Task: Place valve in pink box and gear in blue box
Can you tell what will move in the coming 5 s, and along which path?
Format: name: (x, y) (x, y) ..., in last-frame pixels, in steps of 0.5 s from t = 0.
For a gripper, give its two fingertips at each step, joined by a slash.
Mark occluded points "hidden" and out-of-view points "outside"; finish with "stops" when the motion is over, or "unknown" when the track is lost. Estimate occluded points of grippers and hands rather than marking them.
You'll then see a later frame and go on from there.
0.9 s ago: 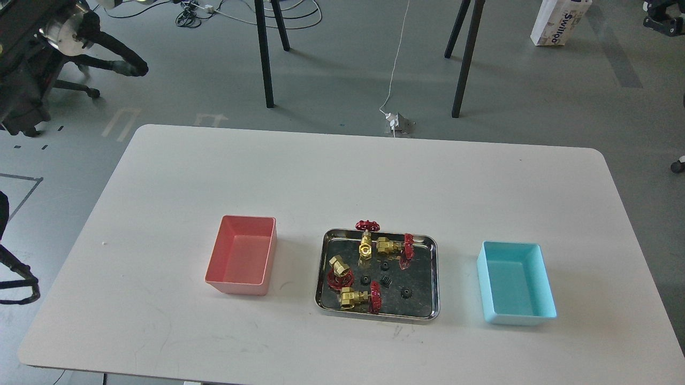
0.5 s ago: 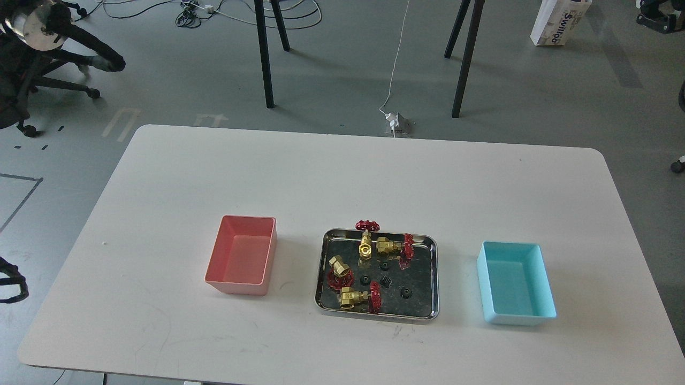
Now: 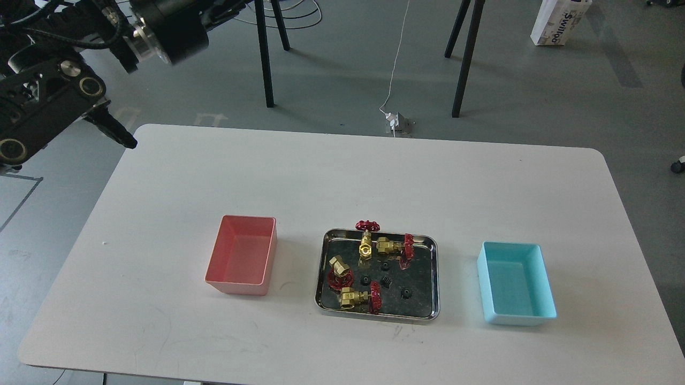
brass valve with red handwheel: (340, 274) (340, 274) (340, 273) (340, 272) (323, 248) (293, 208) (249, 217) (254, 250) stops
robot's left gripper: outside (323, 196)/(295, 162) (346, 264)/(317, 237) (364, 272)/(335, 249) (352, 265)/(348, 262) (342, 204)/(338, 201) (247, 209)/(243, 207) (256, 233)/(221, 220) (202, 55)/(179, 81) outside outside
robot's right gripper: outside outside outside outside outside outside outside outside (418, 57)/(454, 76) (431, 258)/(463, 232) (400, 291)/(427, 261)

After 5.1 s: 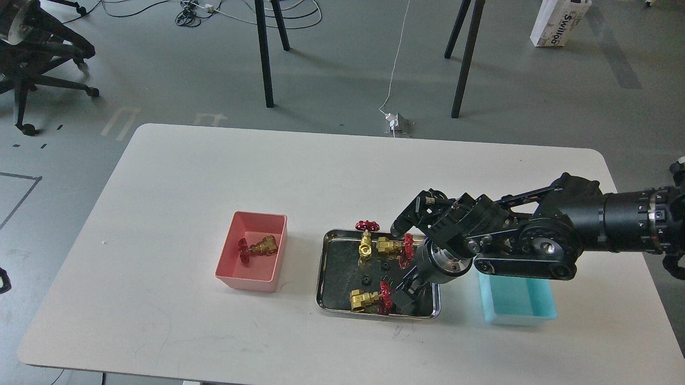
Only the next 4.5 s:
small black gear: hidden hidden hidden hidden (400, 309) (400, 309) (414, 288) (463, 253) (508, 283) (522, 286)
robot's right gripper: (395, 296)/(421, 265) (392, 306)/(413, 276) (393, 306)/(407, 283) (396, 304)/(407, 286) (400, 300)/(408, 287) (400, 299)/(406, 289) (394, 277)/(399, 270) (485, 258)/(492, 252) (516, 290)/(538, 274) (454, 152)/(488, 157)

